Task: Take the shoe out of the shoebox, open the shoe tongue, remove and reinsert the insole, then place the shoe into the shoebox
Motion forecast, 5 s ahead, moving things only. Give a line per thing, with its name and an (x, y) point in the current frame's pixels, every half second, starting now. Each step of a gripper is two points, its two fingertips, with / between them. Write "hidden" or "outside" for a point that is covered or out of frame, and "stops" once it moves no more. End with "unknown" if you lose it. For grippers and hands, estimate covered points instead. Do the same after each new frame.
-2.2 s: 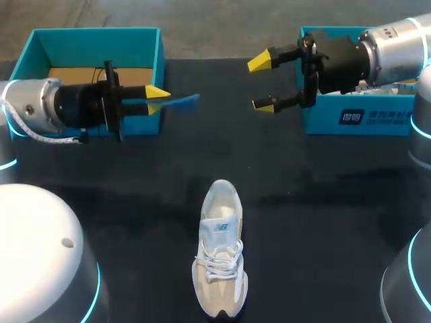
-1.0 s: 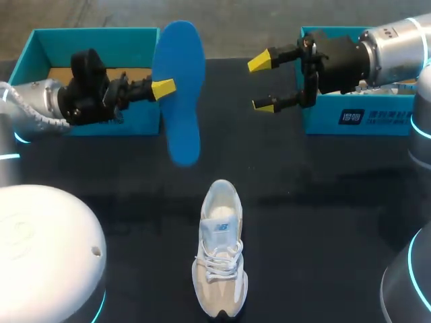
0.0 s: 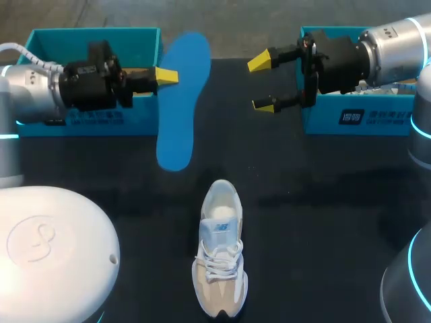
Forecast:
robot's left gripper: (177, 77)/(177, 76) (185, 78)/(185, 75) stops
robot's right gripper: (249, 70)/(253, 103) (249, 70)/(253, 103) (249, 70)/(253, 103) (249, 70)/(253, 103) (249, 70)/(253, 103) (232, 58)/(250, 94) (212, 33)/(244, 69) (196, 2)/(239, 37) (175, 3)/(225, 26) (154, 8)/(207, 21) (140, 18)/(194, 22)

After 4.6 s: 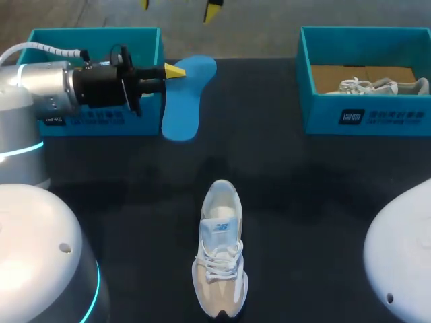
robot's right gripper: (148, 10)/(202, 21) (140, 18)/(194, 22) (137, 14)/(192, 16) (163, 18)/(218, 25) (187, 25)/(239, 38) (203, 34)/(250, 52) (215, 47)/(254, 69) (227, 58)/(256, 85) (237, 59)/(255, 90) (245, 80)/(257, 110) (247, 87)/(252, 115)

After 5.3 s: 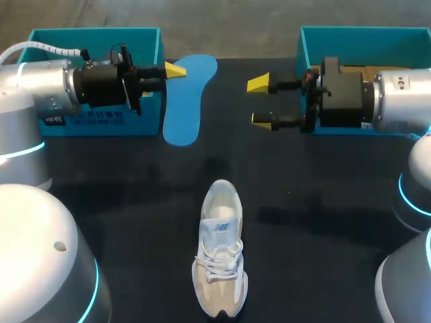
blue and black insole: (188, 98) (185, 78) (192, 66) (198, 56) (198, 54) (194, 51) (192, 56) (191, 62) (194, 71) (196, 79) (197, 82)
robot's left gripper: (186, 75)/(185, 72) (180, 55)/(180, 53) (191, 46)/(190, 45) (191, 44)/(190, 45) (192, 46)/(191, 47) (192, 47)/(191, 49) (192, 55)/(191, 58) (194, 64)/(193, 66) (190, 74)/(190, 77) (192, 78)/(192, 80) (191, 78)/(191, 80)

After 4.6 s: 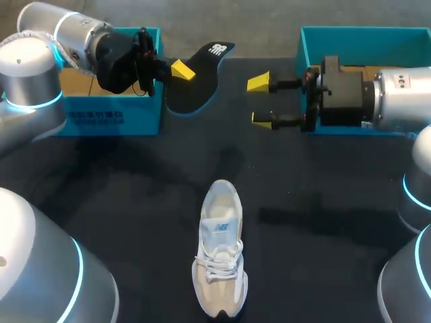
blue and black insole: (197, 81) (197, 82) (197, 84) (198, 90) (199, 99) (200, 104) stops
robot's left gripper: (191, 78)/(192, 80) (191, 78)/(191, 80) (190, 76)/(190, 78) (197, 96)/(198, 97) (200, 102)/(200, 103) (194, 105)/(194, 107) stops
robot's right gripper: (248, 88)/(252, 116) (248, 88)/(252, 116) (248, 88)/(252, 116) (248, 88)/(252, 116) (248, 88)/(252, 116) (248, 88)/(252, 116) (248, 88)/(252, 116) (245, 98)/(250, 124) (237, 108)/(241, 130) (221, 103)/(224, 119) (203, 106)/(207, 117)

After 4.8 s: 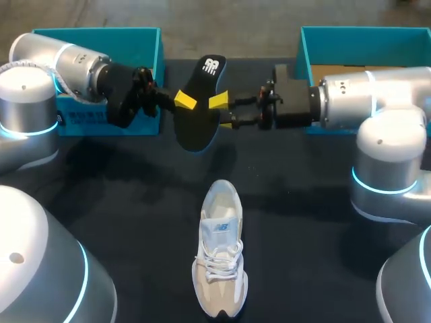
blue and black insole: (199, 105) (199, 105) (199, 105) (199, 105) (199, 105) (199, 105) (198, 105) (198, 106) (203, 108) (211, 114) (215, 121)
robot's left gripper: (194, 106)/(194, 107) (194, 106)/(194, 107) (194, 106)/(194, 107) (194, 106)/(194, 107) (194, 106)/(194, 107) (194, 106)/(194, 107) (194, 106)/(194, 107) (195, 103)/(196, 114) (181, 101)/(181, 122) (161, 117)/(154, 137) (151, 113)/(141, 132)
robot's right gripper: (210, 105)/(214, 119) (195, 105)/(199, 115) (194, 105)/(197, 112) (203, 106)/(206, 112) (201, 108)/(204, 114) (202, 111)/(203, 114) (201, 112)/(202, 113) (201, 111)/(201, 112) (205, 115)/(205, 116) (216, 125)/(216, 126) (220, 136)/(220, 136)

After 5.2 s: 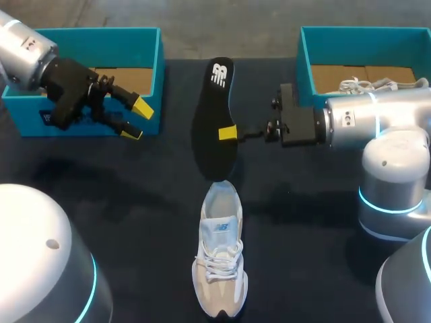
blue and black insole: (214, 122) (215, 121) (218, 129) (224, 142) (226, 147) (226, 150) (225, 153) (224, 156) (224, 160) (224, 163) (223, 164)
robot's left gripper: (150, 115)/(140, 134) (150, 116)/(140, 134) (151, 131)/(138, 147) (160, 151)/(145, 166) (177, 156)/(160, 172) (187, 161)/(169, 176) (195, 167)/(176, 182) (198, 162)/(179, 178) (202, 160)/(183, 178) (203, 161)/(183, 179) (203, 163)/(183, 182)
robot's right gripper: (219, 135)/(219, 136) (219, 135)/(219, 136) (223, 144)/(223, 145) (227, 159)/(228, 158) (231, 165)/(231, 165) (231, 170)/(231, 169) (230, 174)/(230, 174) (229, 177)/(229, 177) (228, 181)/(228, 180) (228, 184)/(229, 184) (229, 186)/(229, 185)

